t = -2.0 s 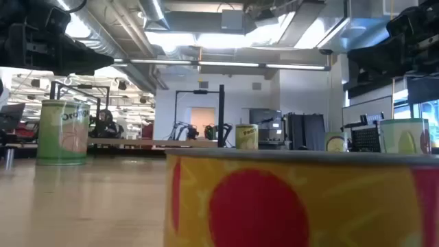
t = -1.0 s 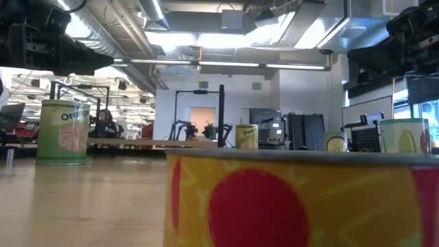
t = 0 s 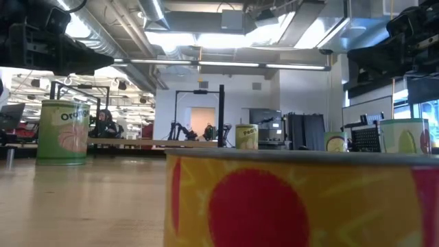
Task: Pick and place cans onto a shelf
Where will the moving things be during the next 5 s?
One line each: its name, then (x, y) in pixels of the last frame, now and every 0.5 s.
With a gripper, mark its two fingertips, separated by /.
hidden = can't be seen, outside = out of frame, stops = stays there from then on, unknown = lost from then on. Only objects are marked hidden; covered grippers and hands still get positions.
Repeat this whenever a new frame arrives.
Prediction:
green oranges can: (63, 132) (63, 132) (63, 132) (63, 132) (63, 132) (63, 132) (63, 132) (57, 132) (50, 132) (72, 127) (110, 98)
robot's left gripper: (111, 59)/(111, 59) (107, 1)/(107, 1) (106, 10)/(106, 10) (95, 20)/(95, 20) (90, 33)/(90, 33) (87, 63)/(90, 60) (84, 93)/(87, 93) (66, 108)/(68, 109) (63, 110)/(64, 111) (66, 100)/(66, 100) (120, 52)/(120, 52)
robot's right gripper: (349, 54)/(348, 55) (349, 47)/(348, 48) (350, 47)/(349, 48) (351, 43)/(350, 44) stops

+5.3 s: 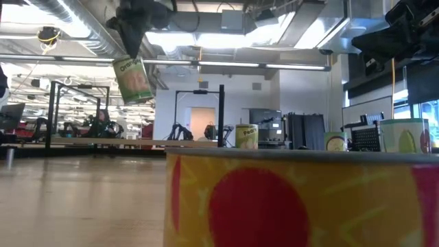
green oranges can: (133, 80) (116, 93) (110, 113) (108, 114) (107, 117) (107, 121) (106, 121) (103, 121) (101, 121) (99, 121) (112, 121)
robot's left gripper: (133, 59)/(133, 59) (120, 79)/(120, 79) (118, 98)/(118, 98) (112, 101)/(112, 101) (115, 103)/(115, 103) (115, 108)/(115, 108) (114, 107)/(114, 107) (112, 110)/(112, 110) (110, 112)/(110, 112) (109, 111)/(111, 111) (130, 93)/(131, 94)

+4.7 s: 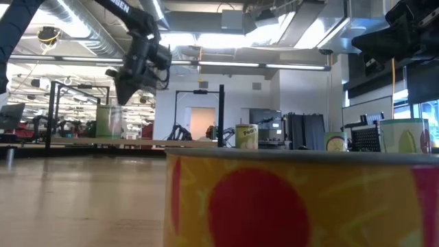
robot's left gripper: (119, 105)/(121, 105) (135, 91)/(136, 91) (131, 111)/(132, 111) (126, 113)/(126, 113) (122, 112)/(122, 112) (162, 72)/(162, 72) (186, 20)/(186, 20) (145, 4)/(145, 4) (114, 1)/(114, 1) outside outside
robot's right gripper: (353, 41)/(352, 42) (353, 39)/(352, 41) (353, 39)/(352, 40) (353, 39)/(352, 40) (353, 39)/(352, 40) (351, 34)/(350, 35) (352, 30)/(352, 30) (315, 30)/(315, 31) (266, 57)/(267, 58) (250, 87)/(251, 87) (254, 109)/(255, 109)

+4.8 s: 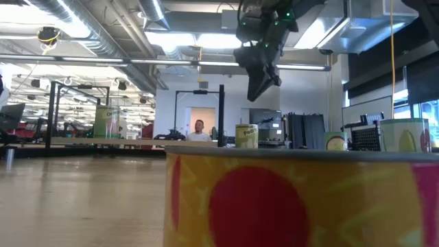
yellow-green pears can: (247, 138) (247, 138) (247, 138) (247, 138) (247, 138) (247, 138) (248, 138) (250, 129) (254, 104) (249, 79) (210, 55)
robot's right gripper: (248, 101)/(251, 103) (253, 110)/(252, 111) (250, 119)/(249, 119) (249, 123)/(248, 123) (247, 122)/(246, 122) (248, 127)/(247, 127) (248, 128)/(248, 128) (251, 128)/(251, 128) (250, 101)/(250, 101) (250, 62)/(250, 62) (216, 32)/(216, 32)

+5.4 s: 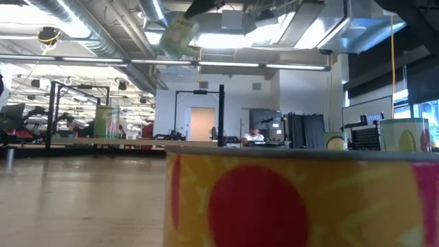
yellow-green pears can: (178, 36) (178, 63) (177, 91) (177, 118) (174, 118) (169, 117) (166, 119) stops
robot's left gripper: outside outside outside outside outside outside outside (118, 5)/(118, 5) (151, 29)/(151, 29) (177, 80)/(177, 80) (181, 107)/(181, 107)
robot's right gripper: (184, 17)/(184, 17) (163, 70)/(163, 70) (175, 99)/(175, 99) (177, 101)/(177, 101) (174, 98)/(174, 98) (165, 95)/(165, 95) (167, 79)/(167, 79) (194, 8)/(194, 8) outside outside outside

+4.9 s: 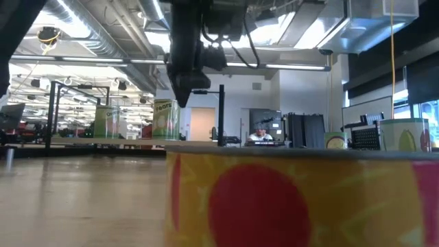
yellow-green pears can: (166, 119) (163, 120) (158, 120) (158, 120) (158, 120) (151, 120) (144, 120) (136, 120) stops
robot's left gripper: (182, 106)/(182, 106) (171, 108)/(171, 108) (156, 105)/(156, 105) (182, 87)/(182, 87) (179, 99)/(179, 99) (178, 102)/(178, 102) (161, 112)/(161, 112) (152, 110)/(152, 110) (134, 89)/(134, 89) (122, 105)/(122, 105) (131, 110)/(131, 110)

